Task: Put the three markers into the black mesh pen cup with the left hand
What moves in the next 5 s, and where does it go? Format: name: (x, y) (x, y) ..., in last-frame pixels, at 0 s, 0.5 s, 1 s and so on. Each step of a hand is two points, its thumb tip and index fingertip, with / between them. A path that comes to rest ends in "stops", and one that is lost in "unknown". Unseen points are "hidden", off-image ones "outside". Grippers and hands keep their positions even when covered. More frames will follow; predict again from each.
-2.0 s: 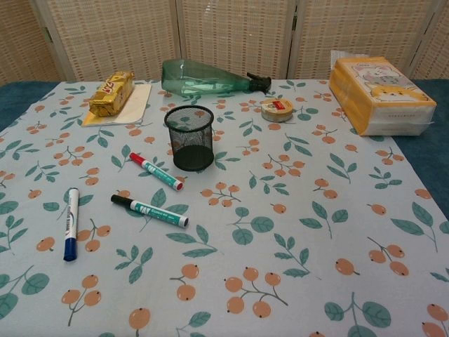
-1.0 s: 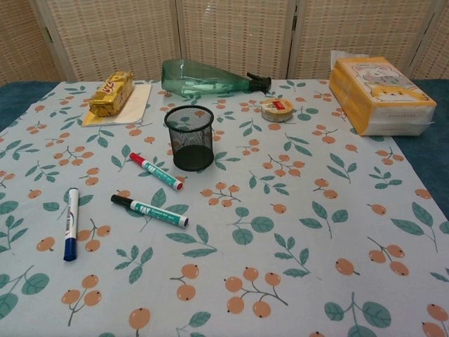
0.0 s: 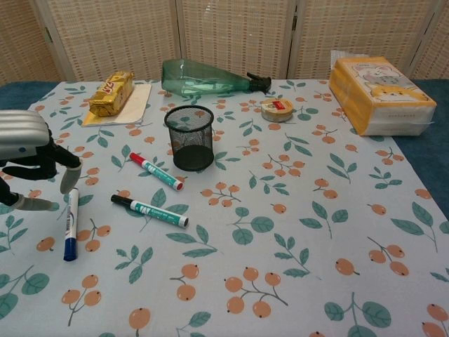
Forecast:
white marker with blue cap: (72, 224) (72, 224) (72, 224) (72, 224) (67, 234) (65, 172) (99, 37) (172, 46) (195, 70) (192, 107) (192, 132)
left robot hand: (57, 207)/(65, 192) (56, 213)/(67, 204) (63, 222)/(76, 214) (66, 229)/(76, 223) (62, 239)/(72, 232) (62, 182)/(69, 169) (102, 44)/(95, 27) (176, 47)/(168, 37) (199, 72)/(192, 63) (190, 93)/(189, 75) (139, 123)/(152, 90)

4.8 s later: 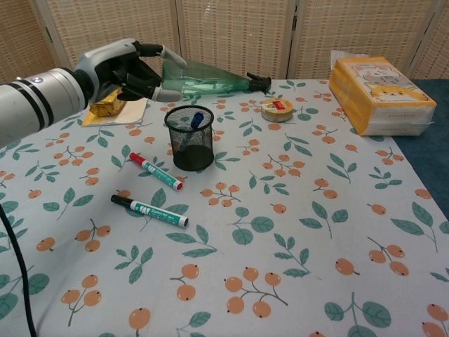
teal marker with black cap: (149, 211) (149, 211) (149, 211) (149, 211) (149, 211) (150, 211) (149, 205) (144, 126) (164, 54) (202, 60) (205, 70)
left robot hand: (180, 96)/(185, 65) (78, 162)/(102, 126) (113, 213)/(131, 190) (135, 213)/(147, 198) (144, 212)/(156, 202) (146, 216)/(156, 206) (147, 212)/(154, 201) (145, 133)/(145, 120) (167, 59)/(162, 47) (207, 65)/(201, 56) (210, 74)/(205, 65)

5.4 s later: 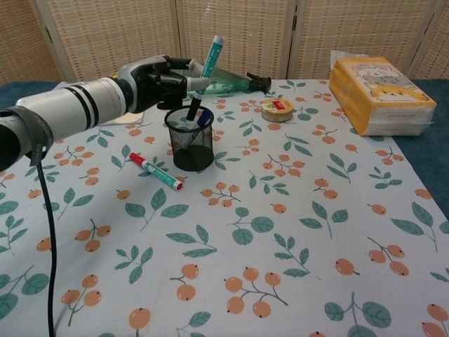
teal marker with black cap: (205, 78) (198, 111) (194, 126) stops
left robot hand: (209, 83)/(203, 73) (194, 84)/(197, 62) (145, 115)/(161, 79) (125, 171)/(144, 142) (140, 190)/(156, 172) (153, 186)/(169, 171) (158, 184)/(174, 171) (155, 179)/(173, 169) (156, 178)/(175, 172) (161, 184)/(176, 176) (163, 184)/(175, 176)

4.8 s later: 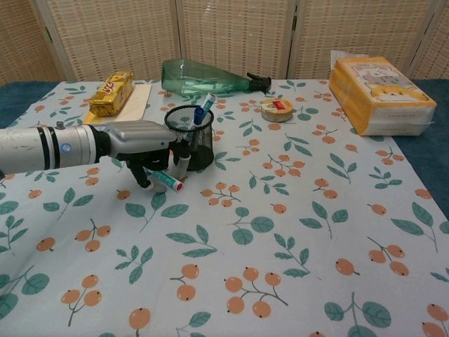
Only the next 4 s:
teal marker with red cap: (156, 172) (152, 168) (133, 100) (155, 65) (177, 62) (186, 92) (190, 127) stops
left robot hand: (165, 189)/(177, 179) (159, 176)/(172, 171) (137, 96)/(140, 79) (159, 47)/(155, 33) (184, 40)/(176, 28) (193, 64)/(189, 53) (164, 87)/(168, 52) (65, 101)/(86, 22) outside

